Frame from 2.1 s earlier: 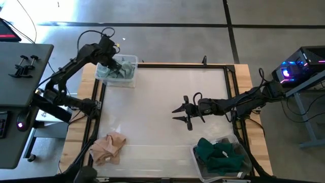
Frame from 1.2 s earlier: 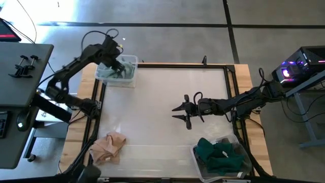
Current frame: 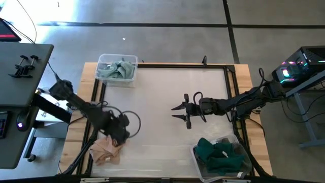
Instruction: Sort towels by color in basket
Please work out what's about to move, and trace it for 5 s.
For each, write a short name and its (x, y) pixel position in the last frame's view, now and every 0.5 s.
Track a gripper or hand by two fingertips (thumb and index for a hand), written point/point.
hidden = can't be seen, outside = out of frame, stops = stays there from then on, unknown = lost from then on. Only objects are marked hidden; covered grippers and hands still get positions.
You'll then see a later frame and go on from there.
pink towel: (108, 148) (107, 150) (105, 151) (137, 134) (132, 82) (121, 58) (119, 63) (120, 67) (119, 67) (121, 66) (122, 66)
robot's left gripper: (117, 127)/(119, 131) (104, 138)/(109, 147) (106, 144)/(108, 149) (142, 129)/(142, 129) (139, 69)/(140, 70) (108, 40)/(108, 40) (118, 58)/(118, 59) (118, 63)/(119, 64) (113, 63)/(117, 67) (111, 57)/(116, 61) (125, 58)/(126, 59)

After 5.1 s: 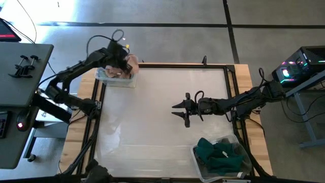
robot's left gripper: (126, 63)/(126, 64) (126, 72)/(126, 72) (122, 62)/(125, 65) (132, 74)/(133, 77) (133, 96)/(133, 96) (129, 99)/(129, 99) (129, 99)/(129, 99) (130, 101)/(130, 101) (131, 105)/(131, 105) (128, 99)/(128, 99) (128, 98)/(128, 98)
robot's right gripper: (172, 112)/(172, 108) (172, 112)/(172, 108) (172, 112)/(172, 108) (184, 112)/(184, 107) (192, 116)/(191, 111) (198, 113)/(197, 108) (204, 109)/(203, 104) (205, 106)/(204, 101) (204, 107)/(204, 103) (204, 106)/(204, 102) (204, 105)/(204, 102)

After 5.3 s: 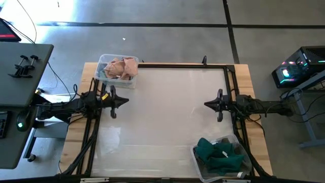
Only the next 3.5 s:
human hand: outside outside outside outside outside outside (27, 130)/(14, 121) (26, 124)/(18, 115)

